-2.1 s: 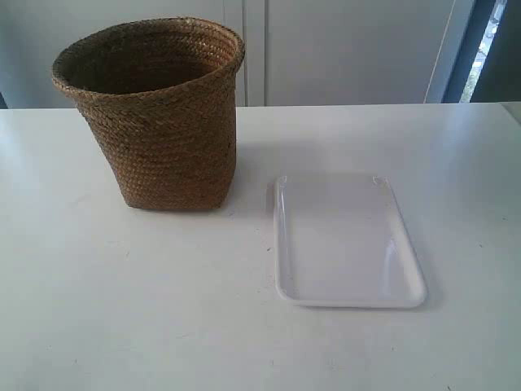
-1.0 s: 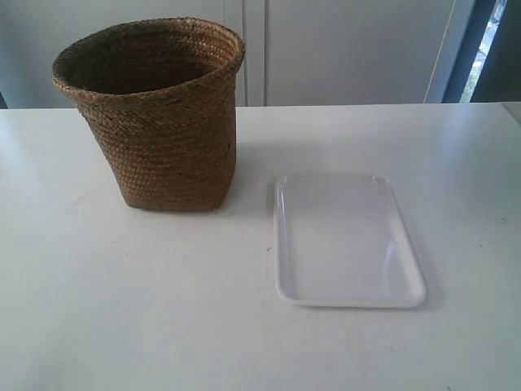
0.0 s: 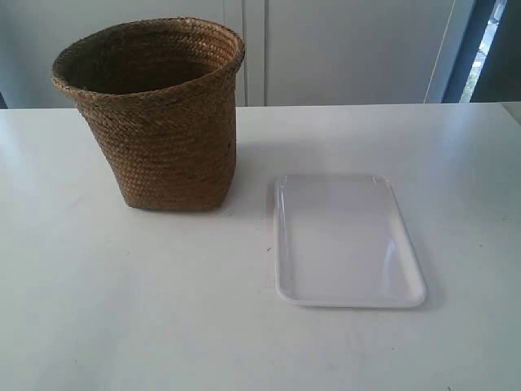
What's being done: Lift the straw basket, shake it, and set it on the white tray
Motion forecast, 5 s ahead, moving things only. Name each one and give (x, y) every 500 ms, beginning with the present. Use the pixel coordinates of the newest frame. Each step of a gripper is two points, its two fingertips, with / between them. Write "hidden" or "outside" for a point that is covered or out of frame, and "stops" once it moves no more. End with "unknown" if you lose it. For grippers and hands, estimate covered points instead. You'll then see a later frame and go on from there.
woven straw basket: (155, 112) (155, 112) (155, 112) (155, 112) (155, 112) (155, 112) (155, 112) (155, 113) (157, 113) (158, 108) (160, 98)
robot's left gripper: outside outside outside (52, 51)/(56, 51) (36, 28)/(40, 28) (28, 55)/(86, 50) (37, 64)/(94, 59) (56, 90)/(109, 85) (88, 94)/(106, 90) (83, 75)/(99, 71) (91, 46)/(108, 42)
robot's right gripper: outside outside outside (331, 14)/(331, 14) (279, 16)/(280, 16) (220, 16)/(271, 35) (189, 44)/(236, 66) (205, 55)/(249, 72) (221, 77)/(231, 82) (221, 70)/(231, 75) (228, 57)/(239, 60)

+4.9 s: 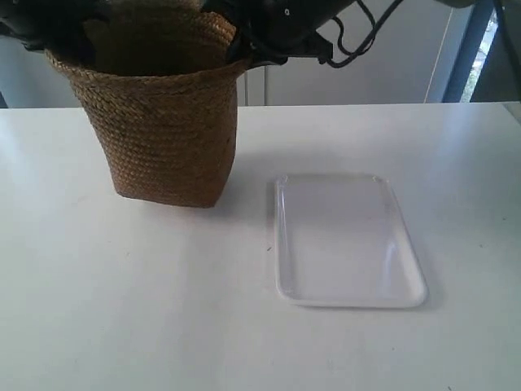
woven straw basket: (156, 98) (174, 98) (173, 106) (210, 171) (210, 175) (222, 168) (214, 153) (223, 144) (223, 142) (216, 116) (184, 122)
robot's left gripper: (87, 57)/(103, 52) (100, 39)/(119, 35) (77, 84)/(96, 78) (98, 155)/(116, 152) (108, 141)/(126, 140) (133, 131)/(150, 131) (120, 139)/(138, 140) (115, 137)/(134, 135) (134, 135)/(149, 135) (110, 102)/(126, 101) (70, 112)/(87, 112)
robot's right gripper: (225, 61)/(236, 65) (250, 20)/(263, 23) (280, 58)/(294, 58) (345, 196)/(358, 195) (333, 212)/(346, 210) (318, 196)/(331, 193) (321, 186)/(334, 183) (332, 171)/(344, 169) (333, 180)/(345, 178) (341, 158)/(354, 156) (316, 165)/(330, 158)

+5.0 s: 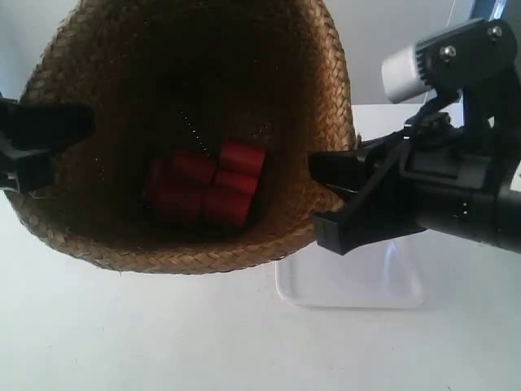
woven straw basket: (184, 122) (178, 96) (173, 100) (170, 124) (167, 148) (163, 45) (166, 142) (161, 124) (147, 134) (170, 164) (165, 145)
robot's left gripper: (70, 112)/(87, 112) (69, 129)/(86, 130) (75, 150)/(90, 151) (82, 120)/(95, 120) (72, 130)/(86, 131) (19, 72)/(33, 71) (67, 103)/(81, 104) (52, 111)/(66, 112) (36, 74)/(49, 75) (74, 133)/(88, 135) (67, 112)/(81, 113)
robot's right gripper: (316, 165)/(330, 158) (321, 174)/(334, 168) (304, 204)/(314, 202) (282, 193)/(292, 189) (271, 197)/(280, 194) (291, 95)/(302, 91) (267, 178)/(276, 175) (273, 173)/(282, 170) (251, 161)/(260, 158) (251, 195)/(260, 193) (256, 170)/(265, 168)

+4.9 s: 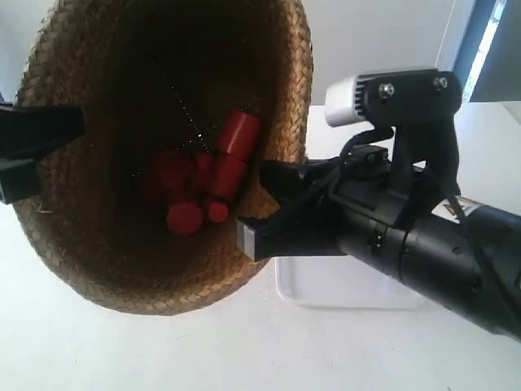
woven straw basket: (164, 140) (166, 165) (153, 121) (161, 109) (170, 125) (158, 98) (161, 123) (241, 85) (240, 107) (270, 101) (304, 122)
robot's left gripper: (66, 114)/(80, 115) (68, 143)/(82, 144) (73, 128)/(87, 129) (70, 110)/(83, 111) (62, 103)/(76, 105) outside/(1, 36) (54, 119)/(66, 118) (133, 73)/(145, 71) (155, 123)/(168, 125) (171, 128)/(184, 124) (223, 169)/(237, 164)
robot's right gripper: (259, 172)/(268, 170) (282, 192)/(290, 191) (275, 194)/(284, 192) (270, 160)/(280, 159) (280, 153)/(289, 151) (279, 65)/(290, 63) (267, 146)/(277, 144) (362, 96)/(373, 93) (337, 131)/(345, 125) (380, 97)/(390, 93) (421, 105)/(432, 102)

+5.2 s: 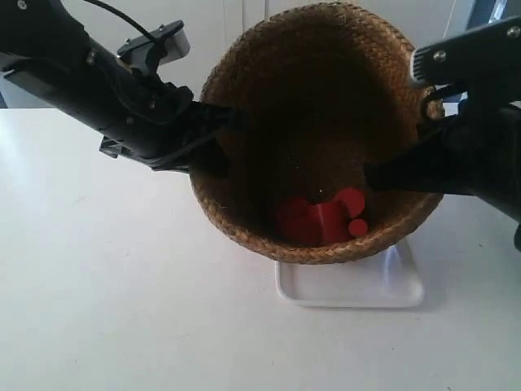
woven straw basket: (317, 134) (335, 141) (352, 148) (344, 160) (340, 157) (333, 157) (325, 157) (337, 161) (356, 147) (362, 143) (359, 152)
robot's left gripper: (225, 168)/(239, 164) (231, 173)/(245, 170) (249, 184)/(265, 181) (244, 179)/(259, 176) (244, 178)/(259, 175) (238, 175)/(253, 172) (224, 141)/(240, 135) (251, 155)/(265, 148) (272, 146)/(286, 137) (286, 144)/(299, 135) (282, 142)/(310, 123)
robot's right gripper: (426, 133)/(437, 130) (415, 156)/(425, 153) (451, 133)/(462, 132) (445, 166)/(455, 165) (436, 157)/(447, 157) (405, 189)/(414, 189) (424, 163)/(433, 164) (421, 156)/(430, 157) (429, 152)/(438, 152) (427, 143)/(435, 142) (400, 152)/(436, 148)

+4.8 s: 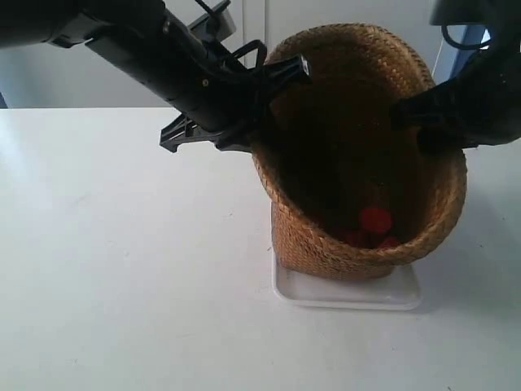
woven straw basket: (358, 152) (361, 152) (363, 158) (364, 169) stops
robot's left gripper: (286, 146)/(299, 137) (274, 146)/(330, 104) (263, 144)/(324, 107) (225, 106)/(291, 79) (148, 54)/(153, 54) (62, 23)/(67, 23) (26, 101)/(30, 102) outside outside outside outside
robot's right gripper: (413, 150)/(424, 149) (385, 152)/(444, 147) (405, 93)/(470, 84) (404, 81)/(466, 74) outside outside outside outside stops

